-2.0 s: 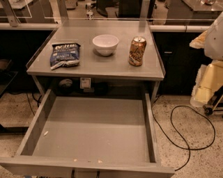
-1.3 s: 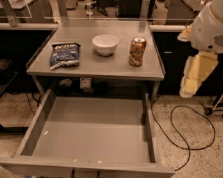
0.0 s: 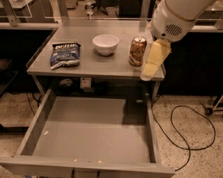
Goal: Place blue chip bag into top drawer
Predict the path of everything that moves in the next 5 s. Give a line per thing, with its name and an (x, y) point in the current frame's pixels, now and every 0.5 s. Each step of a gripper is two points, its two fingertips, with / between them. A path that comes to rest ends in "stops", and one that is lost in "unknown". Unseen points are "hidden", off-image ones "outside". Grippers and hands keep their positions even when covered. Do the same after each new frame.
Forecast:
robot gripper with yellow fingers: (145, 78)/(147, 27) (132, 72)/(138, 26) (125, 69)/(132, 25) (115, 64)/(124, 23) (104, 58)/(114, 20) (93, 52)/(104, 18) (82, 49)/(92, 16) (79, 49)/(88, 17) (68, 50)/(77, 18) (65, 51)/(72, 20) (66, 52)/(73, 22)

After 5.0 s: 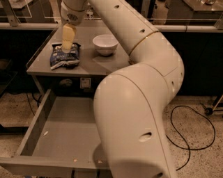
blue chip bag: (65, 56) (65, 56) (65, 56) (65, 56) (65, 56) (66, 54) (67, 51) (68, 48) (68, 46) (67, 44) (66, 42)
robot gripper with yellow fingers: (66, 52)/(73, 22) (65, 55)/(72, 25) (63, 57)/(71, 28) (62, 60)/(70, 31) (60, 62)/(69, 35) (60, 62)/(69, 38) (62, 58)/(68, 43) (63, 54)/(66, 48) (63, 50)/(65, 47) (62, 46)/(64, 43) (61, 42)/(63, 39)

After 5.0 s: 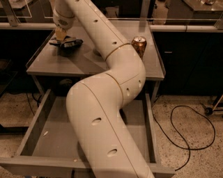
blue chip bag: (66, 42) (65, 41) (64, 40) (62, 44) (61, 48) (64, 48) (68, 48) (74, 61) (80, 63) (85, 75) (87, 86)
robot gripper with yellow fingers: (61, 42)/(63, 39) (60, 38)/(62, 35) (59, 34)/(61, 32) (57, 36)/(60, 33) (56, 37)/(59, 33) (59, 37)/(62, 33) (63, 37)/(65, 33) (68, 49)/(71, 45) (73, 51)/(76, 47) (78, 64)/(81, 60) (80, 75)/(83, 71)

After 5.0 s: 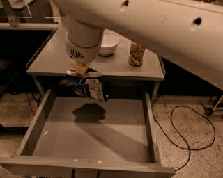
blue chip bag: (87, 86) (87, 96) (85, 103) (82, 111) (79, 118) (79, 116) (83, 113) (87, 114) (90, 113) (93, 114) (92, 125)
robot gripper with yellow fingers: (80, 75)/(83, 71) (80, 86)/(83, 82) (78, 94)/(81, 91) (76, 102)/(79, 98) (73, 110)/(76, 106) (73, 108)/(76, 104) (77, 104)/(80, 101) (81, 105)/(84, 102) (86, 104)/(89, 101) (89, 106)/(92, 102) (89, 118)/(91, 115)

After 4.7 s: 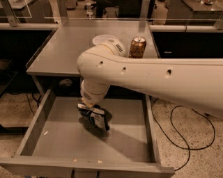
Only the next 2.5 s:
blue chip bag: (94, 116) (92, 129) (91, 134) (91, 137) (90, 141) (89, 144)
robot gripper with yellow fingers: (90, 108)/(92, 104) (88, 124)/(91, 120) (87, 132)/(90, 129) (86, 137)/(91, 130) (82, 140)/(94, 124) (79, 143)/(96, 120)

